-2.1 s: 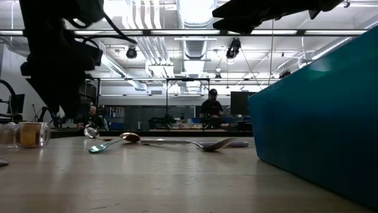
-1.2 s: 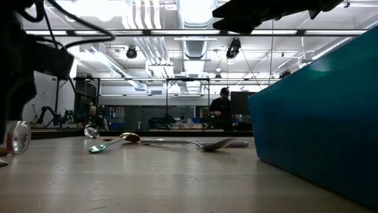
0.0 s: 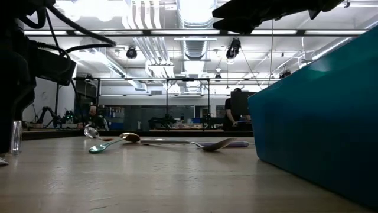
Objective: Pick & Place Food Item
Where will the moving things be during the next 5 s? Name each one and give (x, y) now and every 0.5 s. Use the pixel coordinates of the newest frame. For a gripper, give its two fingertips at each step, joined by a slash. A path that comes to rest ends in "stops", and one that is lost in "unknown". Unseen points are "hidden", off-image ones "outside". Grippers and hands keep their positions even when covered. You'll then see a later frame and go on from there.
clear spice jar: (2, 138) (2, 138) (2, 137) (3, 129) (40, 88) (109, 86) (156, 104) (179, 124) (198, 137) (197, 139) (194, 139)
robot's left gripper: (12, 148)/outside (9, 149)/(2, 153) (9, 149)/(5, 152) (12, 145)/(8, 147) (59, 106)/(60, 99) (126, 100)/(132, 94) (171, 116)/(181, 113) (195, 131)/(207, 129) (195, 134)/(216, 129) (198, 101)/(219, 94) (199, 57)/(215, 50)

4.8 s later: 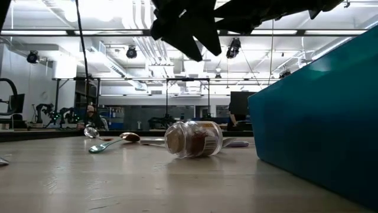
robot's left gripper: (201, 60)/(218, 54) (185, 54)/(194, 42) (136, 40)/(140, 29) (116, 48)/(119, 38) (116, 51)/(119, 40) (115, 52)/(119, 41) (113, 58)/(117, 48) (113, 59)/(116, 50) (108, 68)/(111, 60) (106, 71)/(109, 64) (106, 71)/(109, 64)
robot's right gripper: (211, 16)/(212, 27) (211, 16)/(212, 27) (211, 16)/(212, 27) (211, 16)/(212, 27) (211, 16)/(212, 27) (211, 16)/(212, 27) (211, 16)/(212, 27) (211, 13)/(213, 29) (210, 11)/(213, 29) outside/(211, 21) (221, 3)/(208, 24)

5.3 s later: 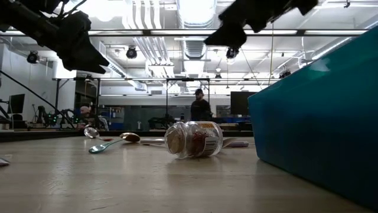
clear spice jar: (194, 139) (194, 139) (194, 139) (194, 139) (194, 139) (194, 139) (199, 140) (197, 139) (196, 132) (203, 94) (259, 45)
robot's right gripper: (218, 20)/(204, 43) (205, 50)/(190, 68) (203, 90)/(183, 94) (208, 121)/(185, 119) (208, 149)/(185, 140) (212, 150)/(186, 140) (206, 148)/(190, 141) (199, 145)/(189, 140) (199, 145)/(189, 140) (195, 85)/(186, 87) (252, 21)/(242, 31)

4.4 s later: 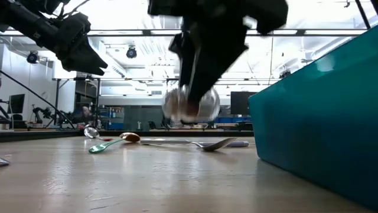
clear spice jar: (191, 104) (247, 55) (281, 25) hidden hidden hidden hidden hidden hidden hidden hidden
robot's right gripper: (192, 102)/(183, 101) (241, 23)/(230, 33) (314, 15)/(302, 27) outside outside outside outside outside outside outside outside

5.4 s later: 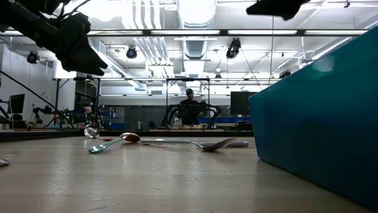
robot's right gripper: outside/(247, 11) (241, 35)/(242, 44) (241, 49)/(245, 61) (261, 79)/(262, 81) (271, 97)/(261, 94) (279, 114)/(262, 112) (279, 135)/(260, 132) (281, 143)/(261, 141) (280, 145)/(265, 143) (272, 144)/(269, 144) (270, 143)/(269, 143)

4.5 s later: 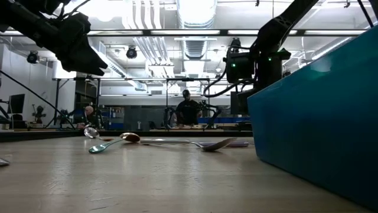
robot's right gripper: (272, 144)/(269, 144) (270, 143)/(269, 143) (262, 121)/(262, 121) (276, 85)/(276, 85) (329, 76)/(328, 76) (353, 100)/(352, 100) (363, 118)/(362, 118) (365, 126)/(364, 126) (365, 127)/(350, 126) (353, 123)/(338, 121) (306, 82)/(299, 82)

